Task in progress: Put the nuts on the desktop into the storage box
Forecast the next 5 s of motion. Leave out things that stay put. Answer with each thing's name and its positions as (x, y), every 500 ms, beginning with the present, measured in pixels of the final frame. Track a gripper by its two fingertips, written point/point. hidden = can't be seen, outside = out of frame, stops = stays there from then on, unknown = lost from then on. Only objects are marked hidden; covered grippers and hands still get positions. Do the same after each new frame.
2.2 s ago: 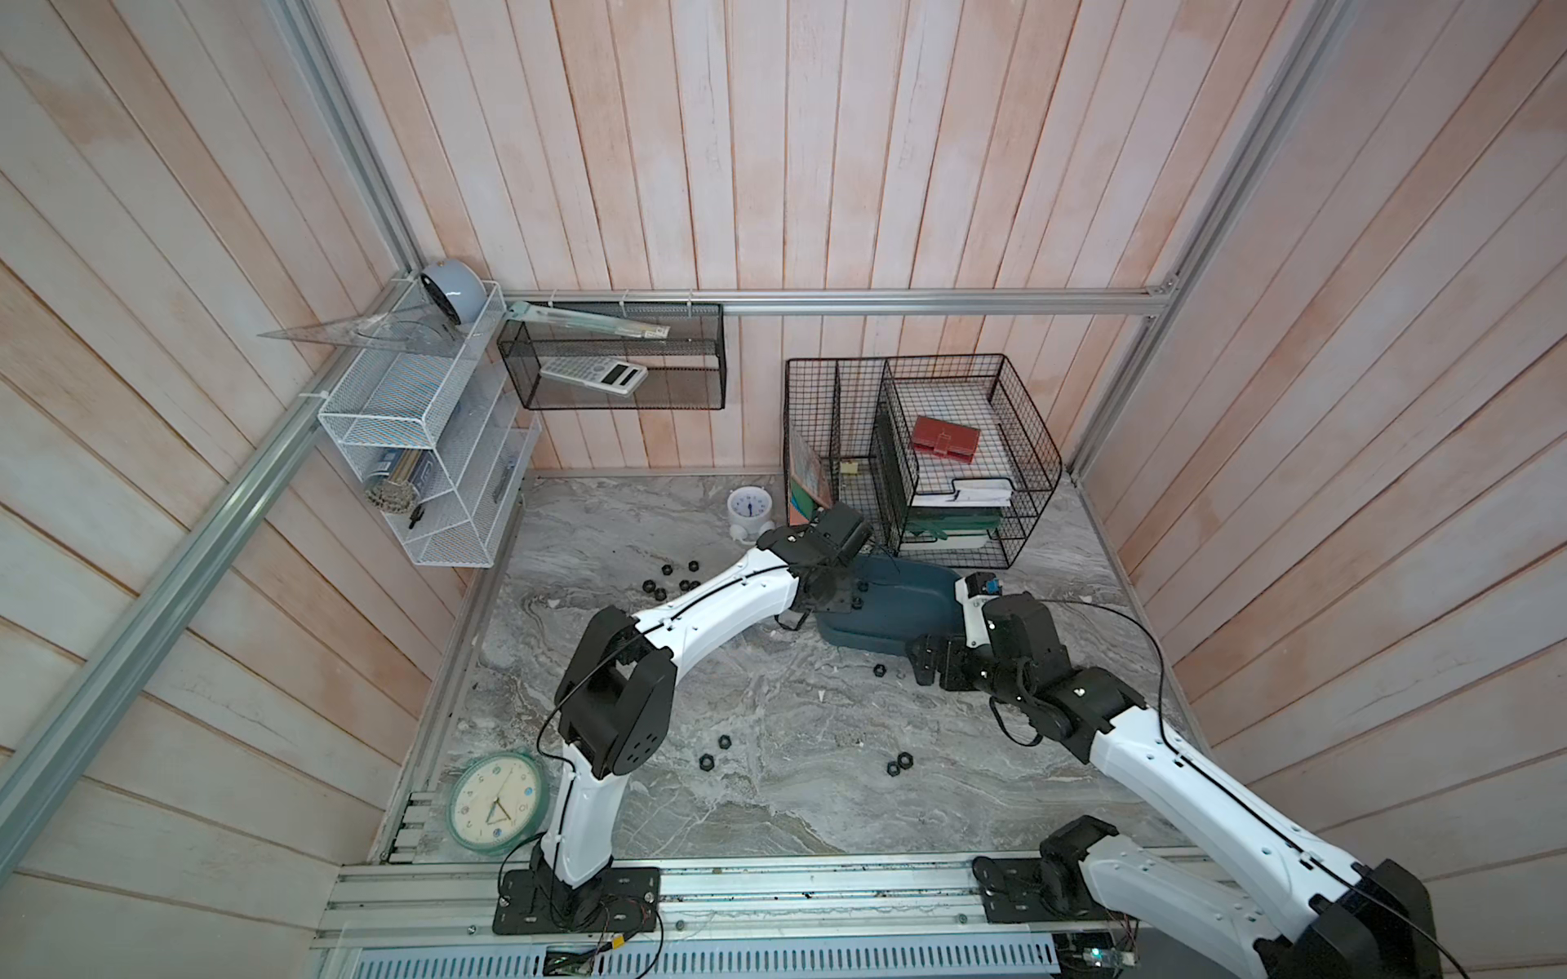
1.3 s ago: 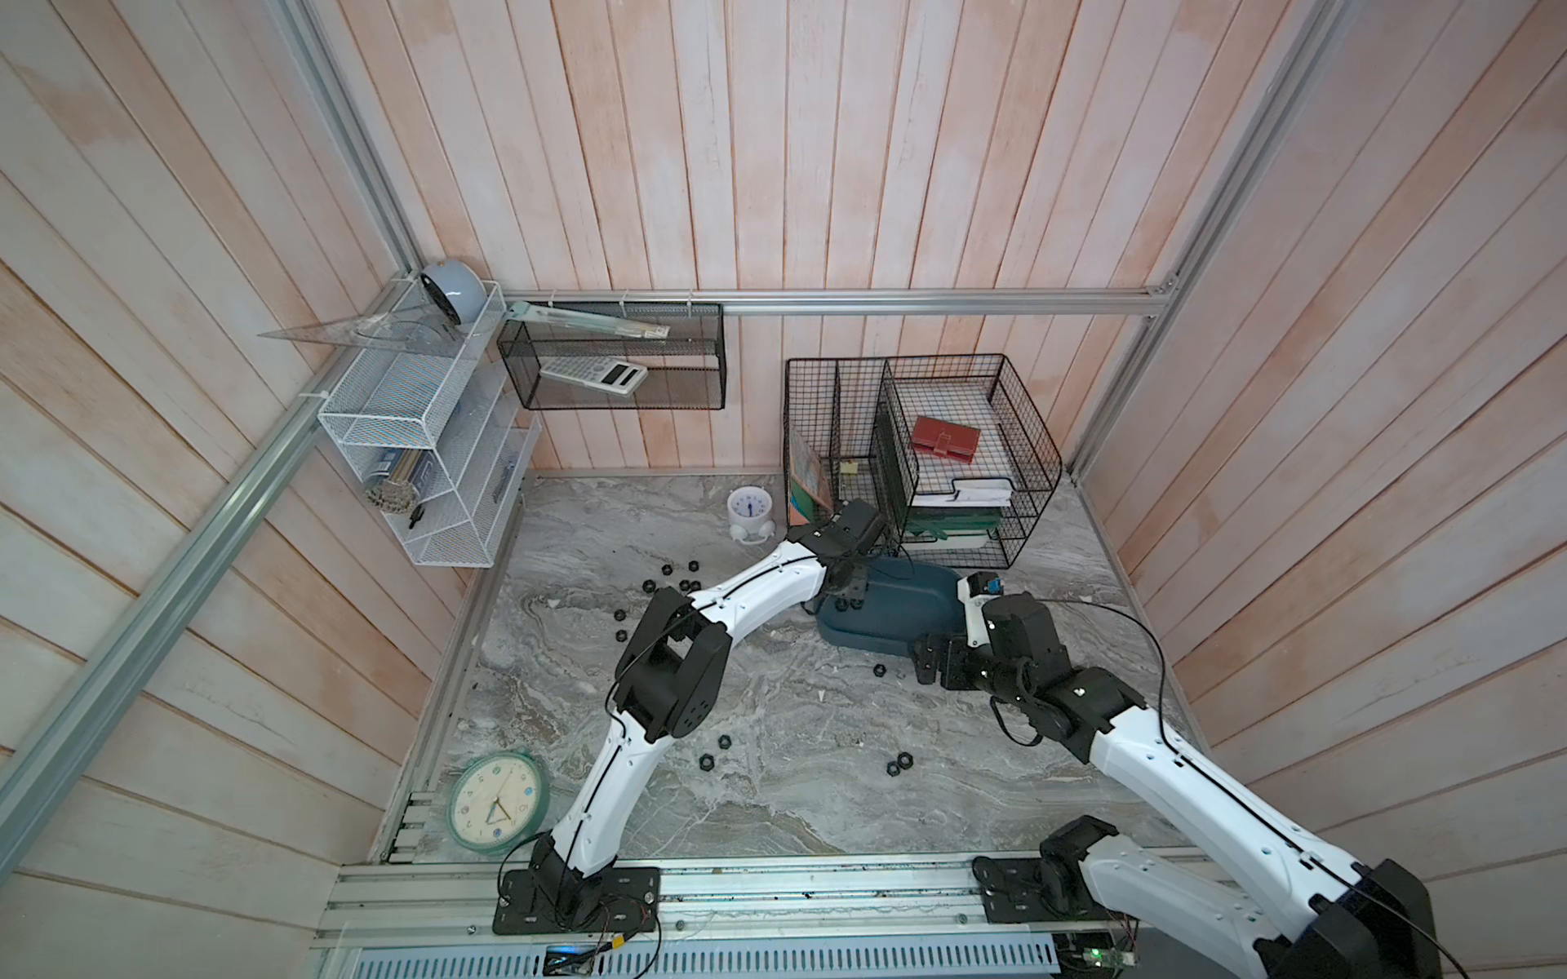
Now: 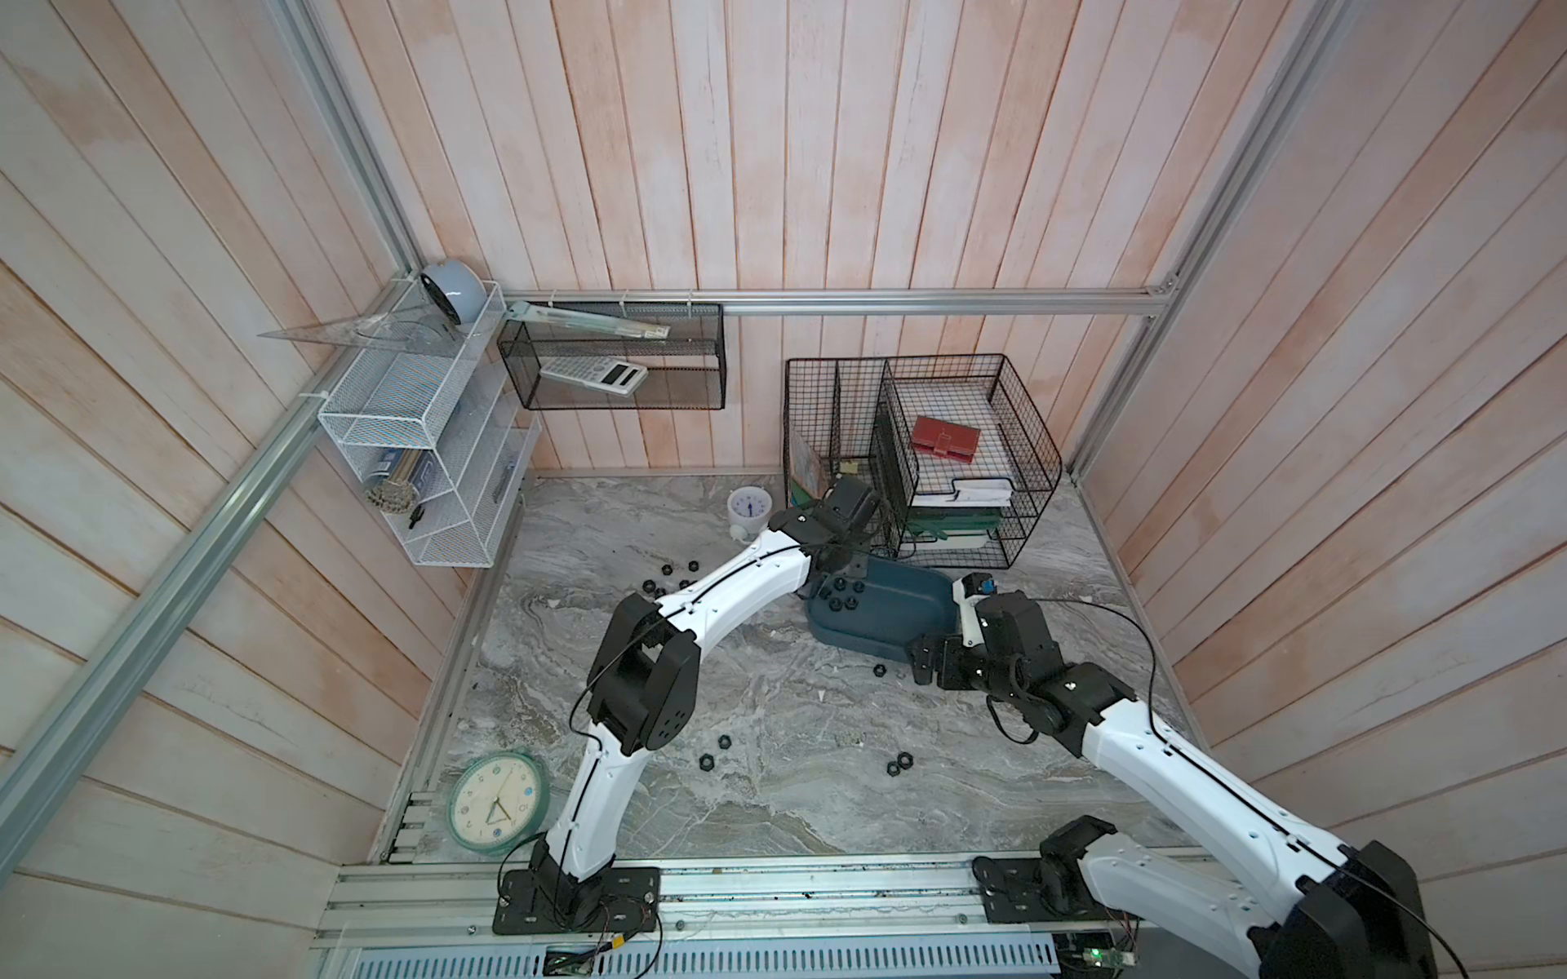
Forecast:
robot's left gripper: (828, 552)/(858, 555) (824, 587)/(842, 590) (826, 588)/(844, 592) (837, 590)/(856, 593) (831, 591)/(850, 594) (824, 589)/(844, 592) (823, 589)/(843, 593) (821, 589)/(841, 594) (836, 594)/(856, 599) (831, 593)/(851, 597) (820, 587)/(841, 591)

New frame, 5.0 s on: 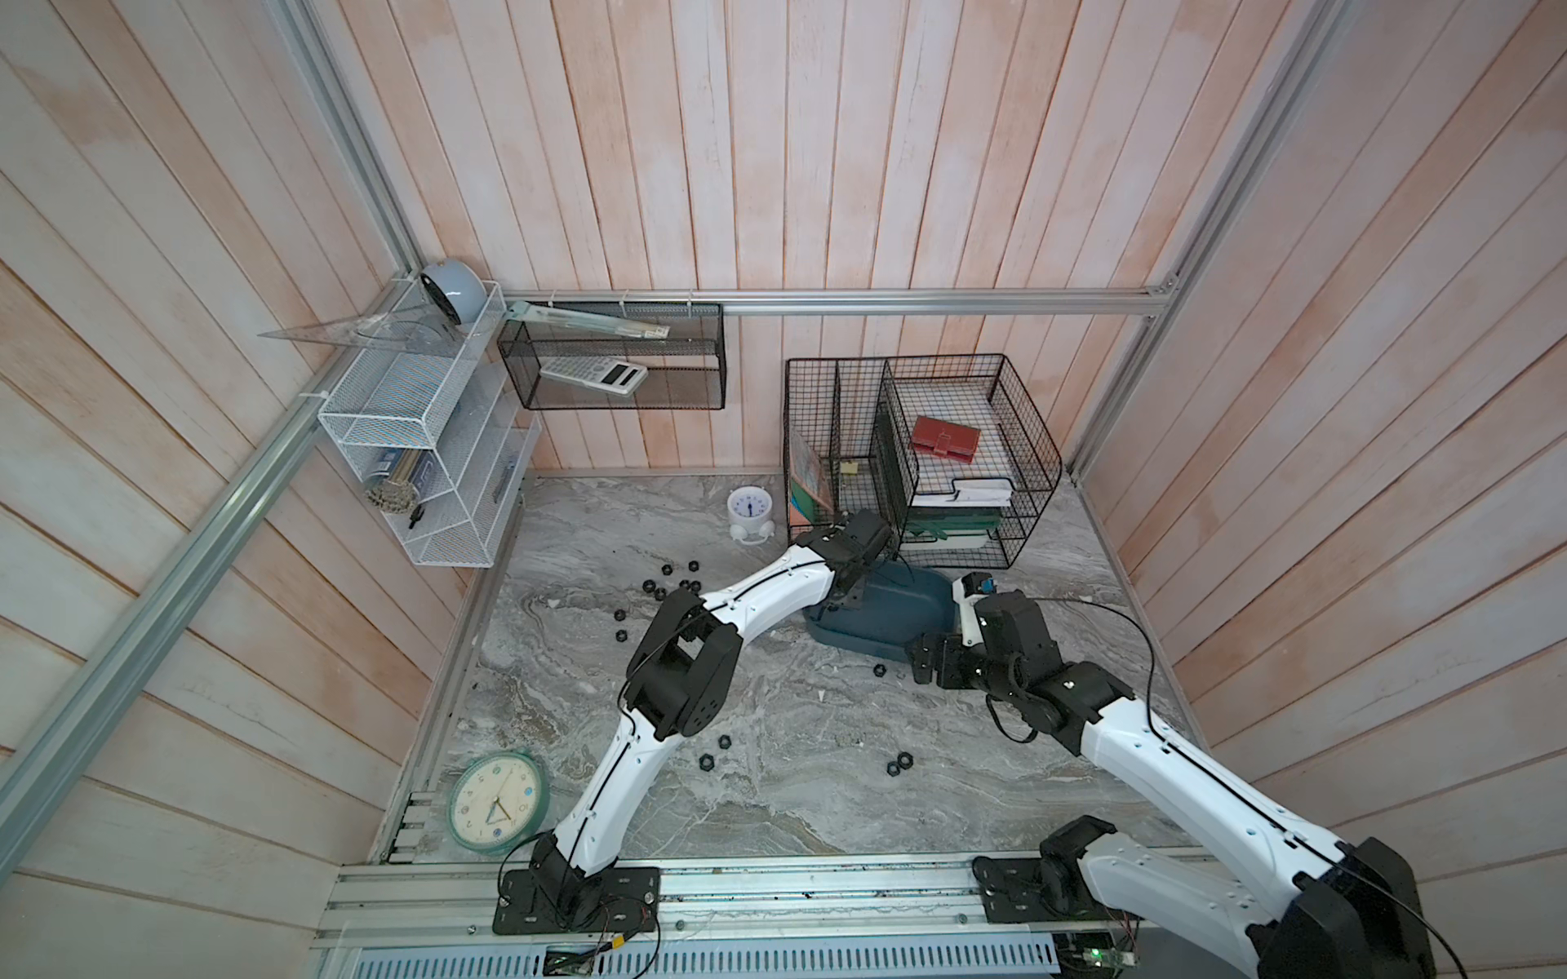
robot's left gripper: (820, 587)/(841, 591) (822, 589)/(843, 593) (835, 587)/(855, 589) (842, 587)/(863, 589) (826, 599)/(847, 601) (821, 595)/(848, 598) (816, 546)/(874, 549) (765, 541)/(824, 537) (725, 540)/(784, 530) (711, 531)/(771, 519) (684, 536)/(745, 521)
robot's right gripper: (907, 647)/(963, 648) (907, 647)/(963, 649) (907, 648)/(964, 650) (908, 648)/(964, 649) (908, 648)/(964, 649) (908, 647)/(965, 649) (908, 649)/(965, 651) (901, 672)/(928, 671) (892, 667)/(912, 667) (895, 655)/(921, 653) (873, 666)/(905, 661)

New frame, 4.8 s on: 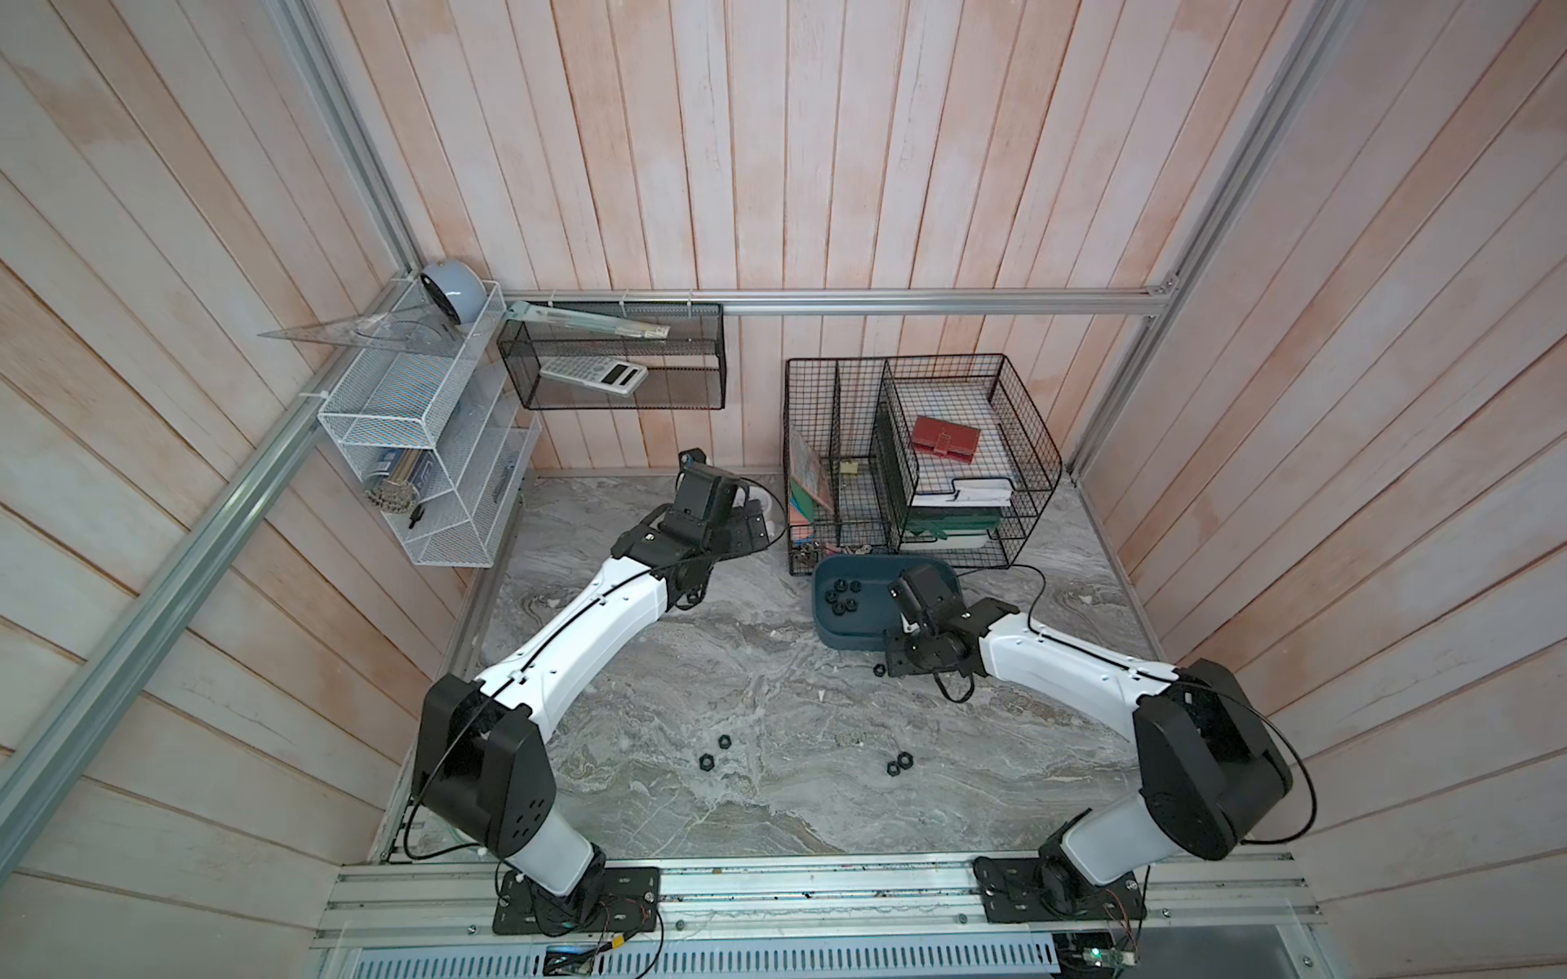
black nut: (879, 668) hidden hidden hidden hidden hidden hidden hidden hidden hidden (867, 597)
robot's left gripper: (696, 533)/(756, 520) (672, 539)/(732, 523) (670, 545)/(730, 527) (668, 544)/(728, 526) (668, 545)/(728, 527) (667, 545)/(728, 526) (660, 544)/(721, 525) (655, 545)/(716, 526) (653, 546)/(715, 527) (654, 551)/(715, 532) (666, 547)/(725, 529)
robot's right gripper: (887, 657)/(919, 654) (863, 677)/(896, 672) (864, 679)/(893, 675) (866, 672)/(881, 670) (879, 665)/(892, 663) (893, 615)/(906, 614) (873, 605)/(885, 604) (863, 597)/(875, 595) (848, 597)/(876, 593) (850, 607)/(904, 601) (879, 659)/(942, 654)

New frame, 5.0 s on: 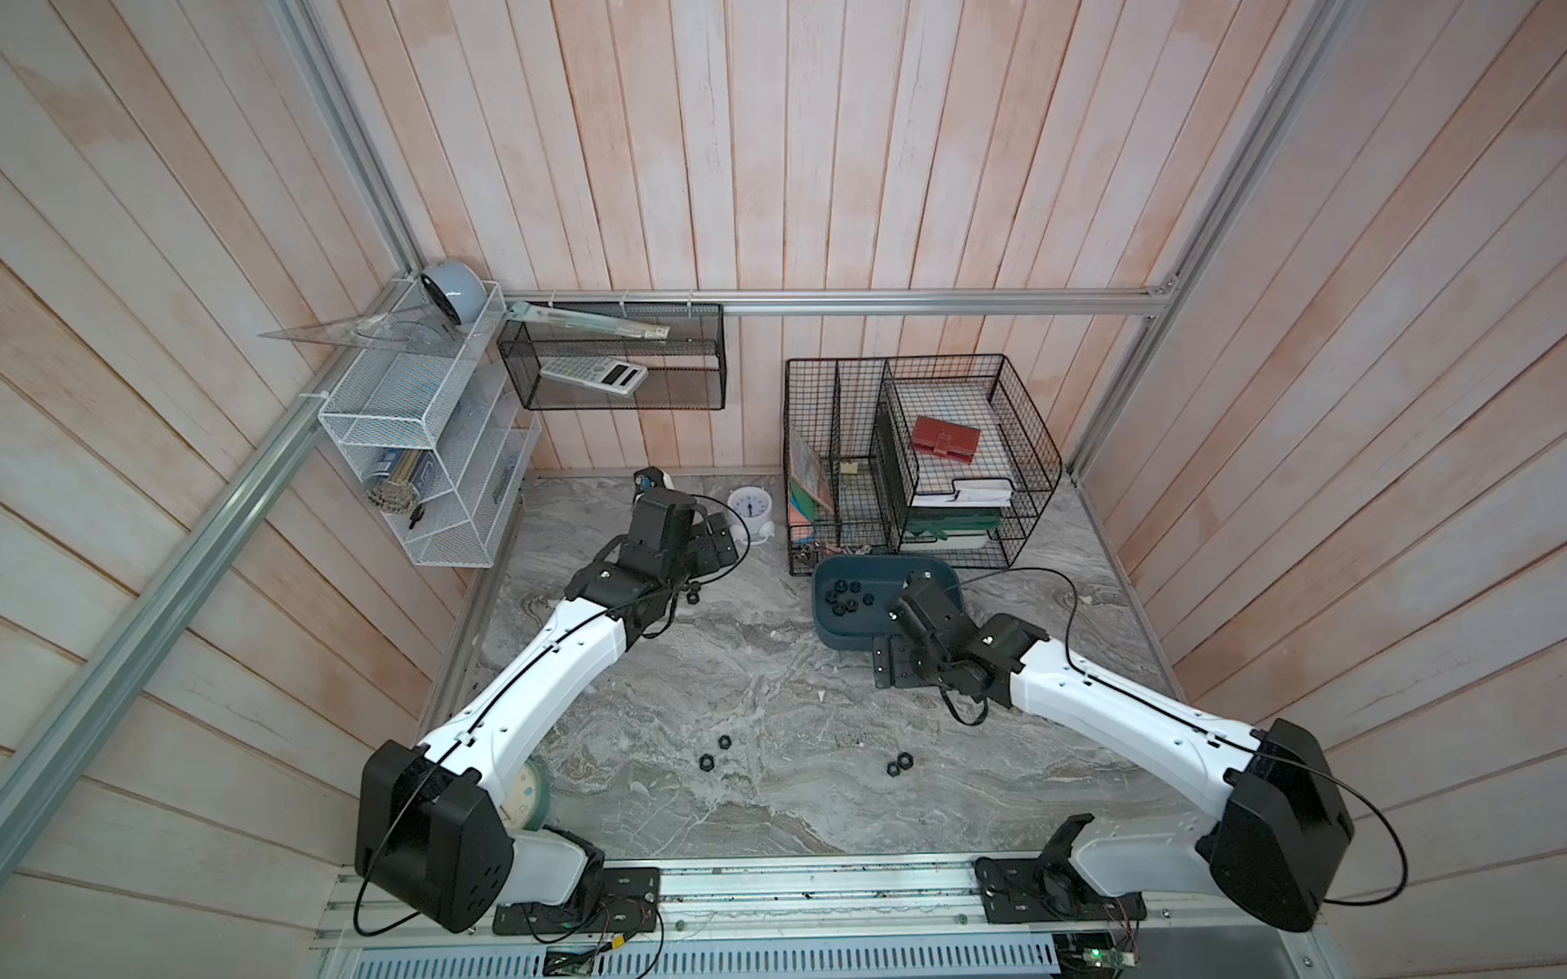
robot's right gripper: (879, 659)/(942, 654) (887, 727)/(937, 722) (907, 749)/(940, 748) (891, 740)/(923, 740) (898, 755)/(923, 755) (903, 758)/(919, 758) (905, 708)/(922, 708) (902, 616)/(918, 616) (867, 591)/(881, 590) (863, 603)/(876, 602) (861, 608)/(876, 608)

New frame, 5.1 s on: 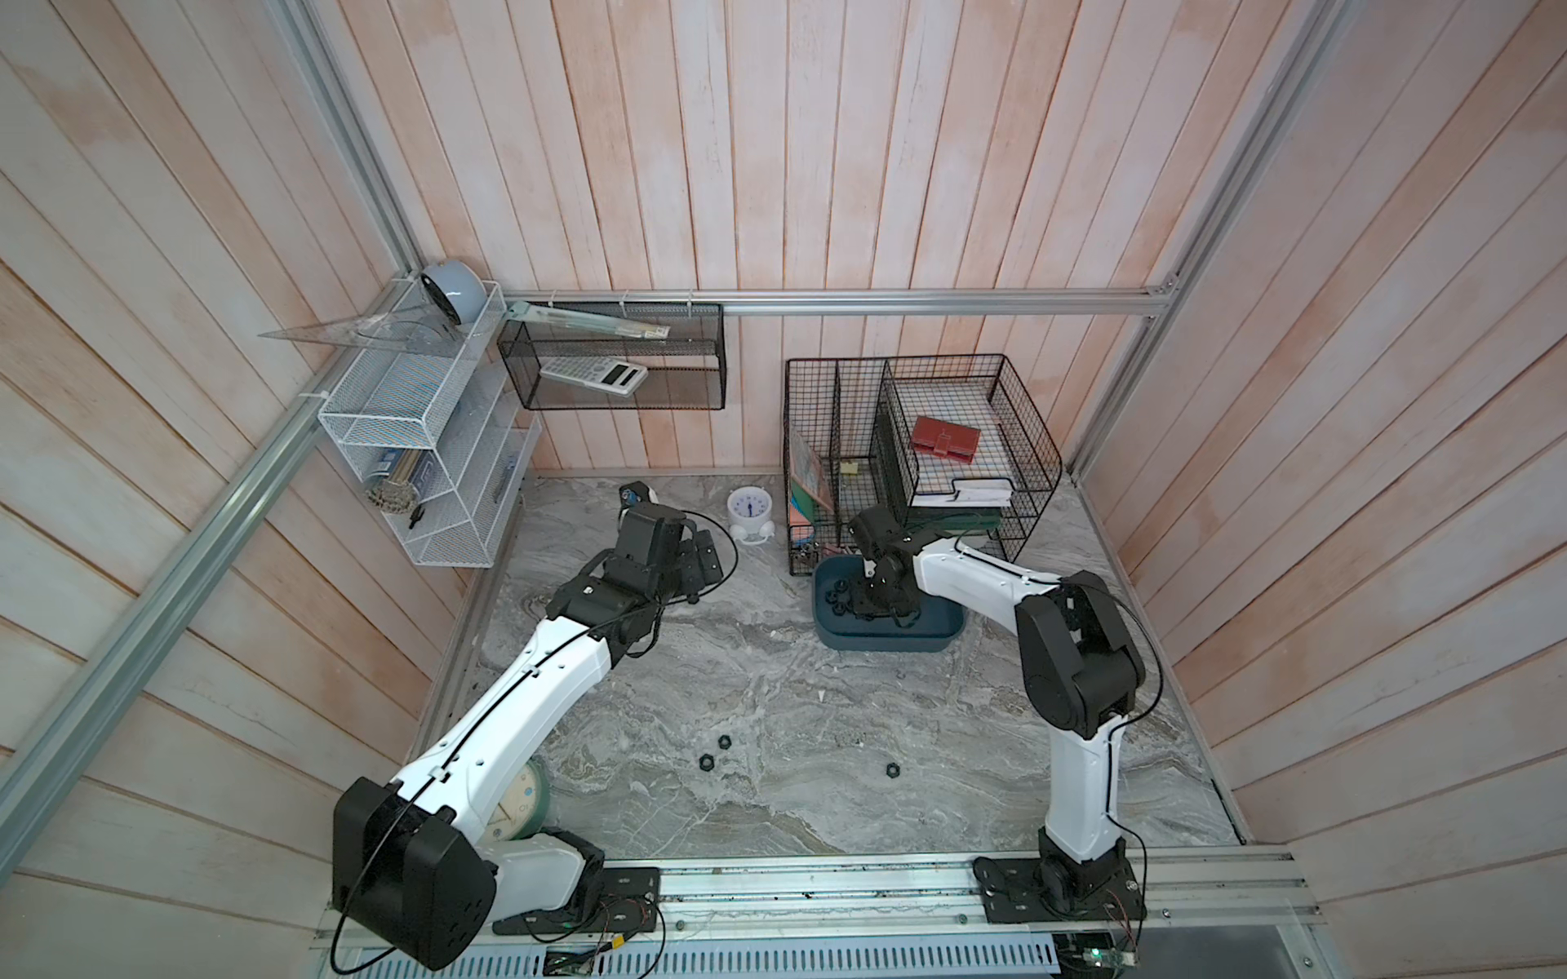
robot's left gripper: (646, 565)/(708, 548) (650, 563)/(713, 547) (680, 569)/(739, 557) (692, 586)/(750, 577) (691, 595)/(749, 586) (691, 598)/(749, 589) (691, 599)/(749, 589) (692, 597)/(750, 587) (691, 574)/(751, 564) stops
robot's right gripper: (856, 610)/(881, 608) (859, 604)/(892, 603) (858, 663)/(914, 656) (873, 728)/(937, 723) (884, 756)/(924, 756) (882, 768)/(909, 768) (888, 766)/(902, 766) (905, 690)/(919, 691) (897, 608)/(910, 608) (880, 590)/(892, 589) (866, 583)/(879, 582)

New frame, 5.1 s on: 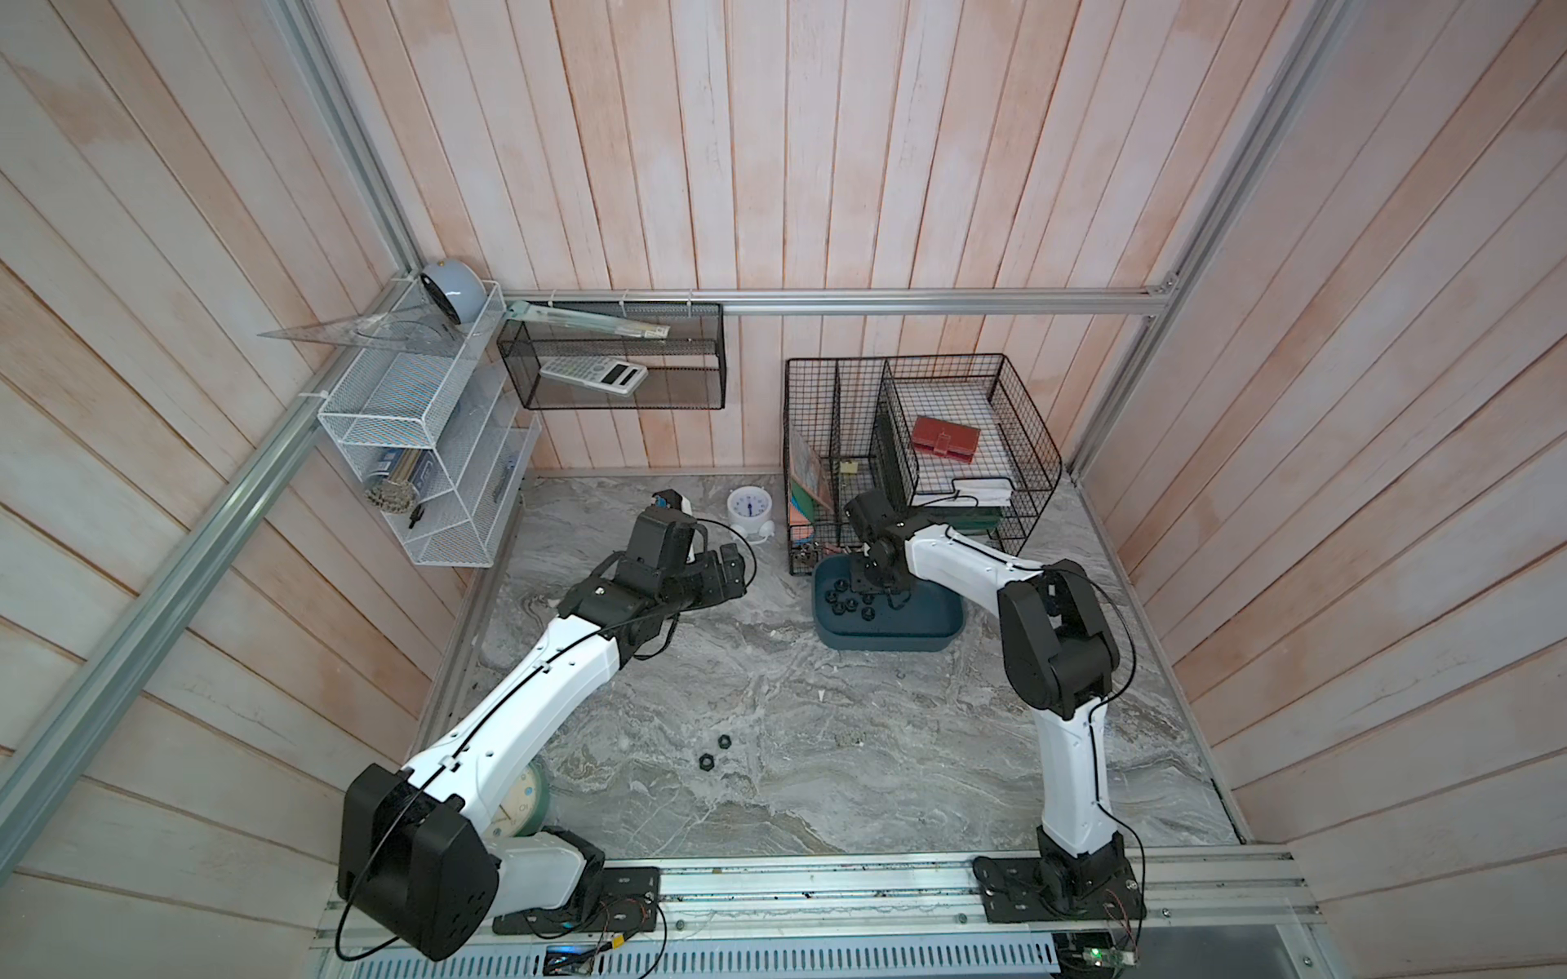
robot's left gripper: (683, 575)/(743, 564) (679, 575)/(740, 563) (677, 577)/(738, 565) (666, 583)/(727, 568) (622, 625)/(685, 602) (582, 664)/(647, 634) (564, 683)/(630, 649) (561, 688)/(626, 653) (570, 689)/(634, 656) (593, 677)/(656, 648) (645, 648)/(704, 624)
robot's right gripper: (866, 583)/(878, 583) (854, 582)/(876, 581) (853, 574)/(893, 574) (842, 598)/(900, 592) (794, 652)/(852, 629) (743, 719)/(789, 682) (720, 741)/(744, 715) (716, 752)/(739, 727) (722, 746)/(734, 734) (752, 718)/(762, 709) (818, 640)/(831, 635)

